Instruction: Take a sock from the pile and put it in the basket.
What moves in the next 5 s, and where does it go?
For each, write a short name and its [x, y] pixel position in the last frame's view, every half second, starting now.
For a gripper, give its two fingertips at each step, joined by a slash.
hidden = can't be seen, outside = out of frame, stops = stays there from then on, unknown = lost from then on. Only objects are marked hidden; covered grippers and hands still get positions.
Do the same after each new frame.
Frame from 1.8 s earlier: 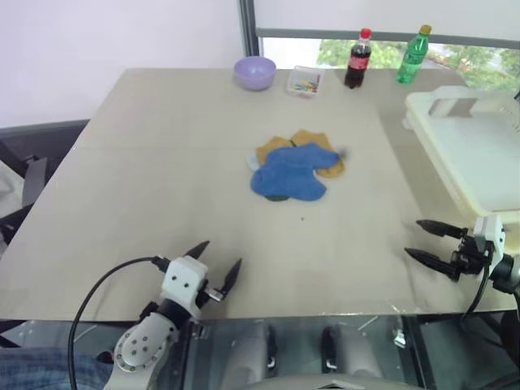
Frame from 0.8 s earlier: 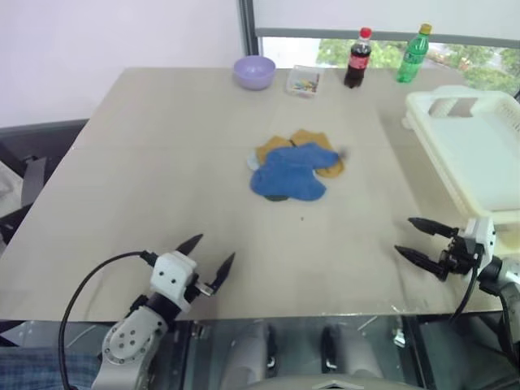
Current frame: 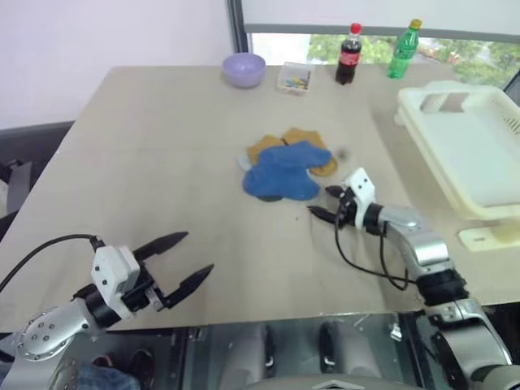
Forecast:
blue sock: [280, 182] [279, 182] [292, 227] [299, 244] [304, 255] [303, 254] [298, 253] [298, 253] [298, 253] [299, 253] [303, 252]
blue sock: [294, 156] [293, 156] [296, 156] [294, 156] [294, 156] [292, 155] [288, 154] [288, 154] [285, 152] [305, 178] [322, 198]
left gripper: [188, 232]/[214, 264] [188, 234]/[214, 266] [188, 234]/[214, 266] [189, 233]/[215, 264] [187, 219]/[213, 250] [180, 200]/[209, 228] [180, 206]/[209, 232] [180, 209]/[210, 235] [182, 210]/[211, 236] [184, 215]/[213, 241] [201, 210]/[228, 235]
right gripper: [325, 188]/[307, 206] [310, 191]/[304, 195] [327, 240]/[323, 245] [343, 220]/[338, 230] [344, 185]/[338, 196] [327, 149]/[322, 154] [325, 154]/[320, 158] [321, 155]/[317, 160] [313, 138]/[311, 140] [330, 184]/[327, 187] [353, 214]/[350, 218]

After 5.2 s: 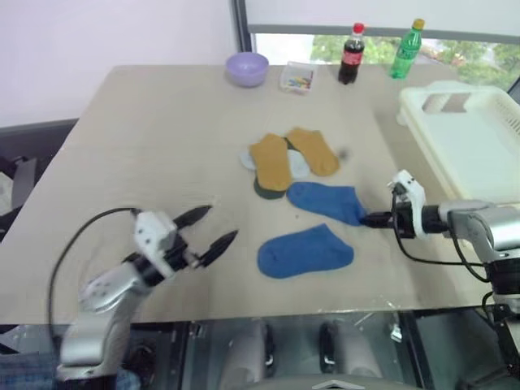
blue sock: [327, 202] [337, 201] [340, 202] [331, 204] [318, 206] [311, 244] [312, 248] stops
left gripper: [212, 206]/[238, 230] [276, 205]/[299, 215] [298, 197]/[320, 209] [293, 201]/[305, 207] [280, 204]/[283, 206] [268, 240]/[271, 242] [268, 244]/[271, 246] [272, 239]/[275, 241] [275, 248]/[277, 250] [278, 245]/[280, 246] [275, 250]/[278, 252]
right gripper: [362, 218]/[360, 221] [376, 204]/[374, 206] [379, 206]/[377, 208] [372, 206]/[370, 208] [364, 206]/[362, 208] [356, 246]/[354, 249] [357, 252]/[355, 255] [360, 257]/[357, 260] [360, 257]/[357, 259] [361, 253]/[358, 255] [357, 249]/[354, 252]

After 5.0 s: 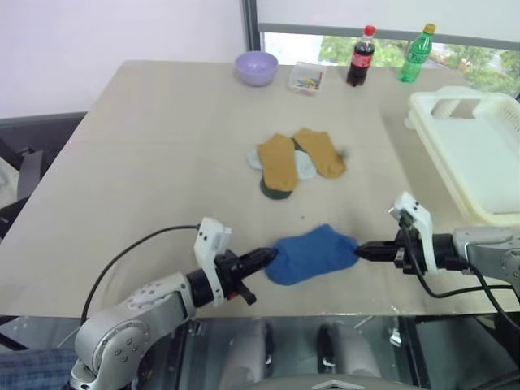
blue sock: [312, 256] [314, 256] [316, 253] [318, 255] [316, 251] [320, 233] [322, 234] [320, 233] [325, 232] [336, 232] [340, 233]
blue sock: [314, 251] [316, 252] [318, 250] [319, 252] [318, 247] [321, 232] [322, 233] [320, 232] [325, 231] [336, 230] [340, 231]
left gripper: [275, 250]/[278, 252] [279, 253]/[281, 255] [280, 251]/[283, 253] [282, 256]/[285, 258] [279, 235]/[281, 237] [282, 215]/[284, 218] [280, 222]/[285, 227] [277, 232]/[280, 236] [306, 220]/[310, 223] [323, 206]/[326, 207] [327, 206]/[330, 207]
right gripper: [357, 249]/[354, 252] [366, 243]/[358, 253] [338, 203]/[333, 227] [314, 228]/[316, 252] [312, 231]/[317, 254] [335, 216]/[327, 230] [338, 218]/[328, 232] [337, 218]/[327, 232] [335, 218]/[325, 232] [335, 218]/[326, 233] [340, 219]/[331, 234]

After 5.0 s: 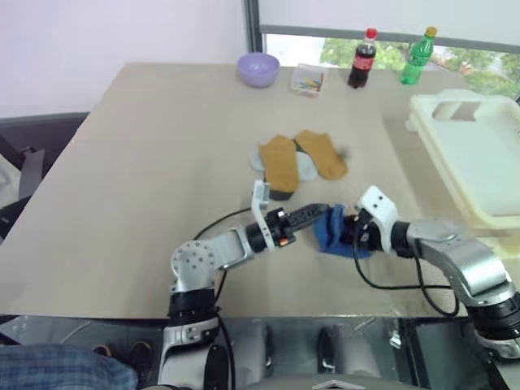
blue sock: [340, 233] [344, 237] [340, 235] [338, 234] [337, 233] [336, 234] [338, 234] [341, 234] [349, 236] [357, 239] [363, 240]
blue sock: [340, 231] [345, 235] [341, 234] [338, 233] [337, 232] [336, 233] [339, 233] [342, 232] [350, 234] [358, 237] [364, 239]
left gripper: [327, 206]/[330, 207] [336, 205]/[339, 206] [322, 210]/[325, 212] [304, 218]/[306, 221] [296, 220]/[300, 222] [307, 213]/[316, 217] [312, 216]/[325, 223] [327, 214]/[330, 215] [344, 207]/[347, 208] [357, 202]/[359, 204] [370, 200]/[373, 201]
right gripper: [340, 219]/[331, 234] [375, 227]/[364, 241] [356, 225]/[349, 242] [345, 224]/[340, 243] [345, 224]/[340, 243] [343, 224]/[338, 243] [343, 224]/[338, 243] [343, 223]/[338, 242] [346, 225]/[341, 243] [367, 227]/[360, 245] [398, 227]/[389, 244]

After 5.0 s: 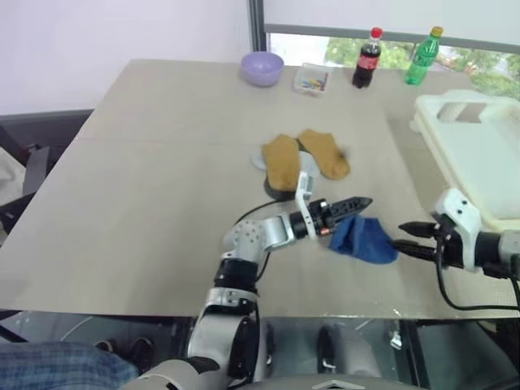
blue sock: [363, 240] [366, 240] [365, 239] [366, 239] [368, 237] [368, 229] [373, 210] [378, 192] [439, 154] [478, 164] [482, 170]
blue sock: [364, 239] [366, 239] [365, 238] [366, 238] [368, 237] [368, 228] [373, 210] [378, 191] [439, 154] [478, 163] [482, 168]
left gripper: [370, 200]/[373, 201] [371, 204]/[374, 205] [369, 199]/[371, 201] [368, 199]/[371, 200] [369, 199]/[372, 201] [363, 202]/[368, 207] [347, 207]/[354, 222] [331, 213]/[341, 236] [333, 185]/[347, 206] [339, 190]/[351, 212] [338, 191]/[350, 213]
right gripper: [398, 227]/[389, 244] [405, 209]/[379, 232] [381, 208]/[355, 228] [366, 209]/[348, 231] [375, 225]/[364, 238] [367, 227]/[364, 230] [373, 209]/[371, 212] [379, 191]/[377, 193] [440, 152]/[438, 155] [484, 149]/[486, 165] outside

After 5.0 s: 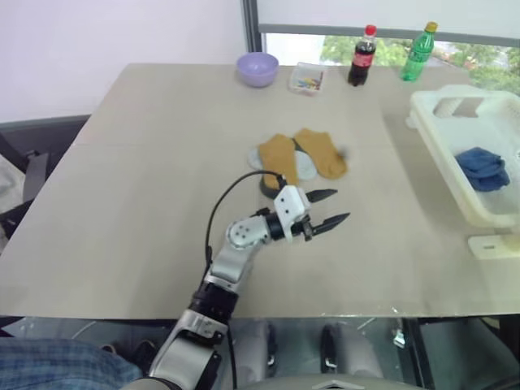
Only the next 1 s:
left gripper: [338, 191]/[350, 213] [306, 196]/[320, 216] [251, 229]/[270, 244]
right gripper: outside [431, 176]/[413, 199] [416, 232]/[405, 262]

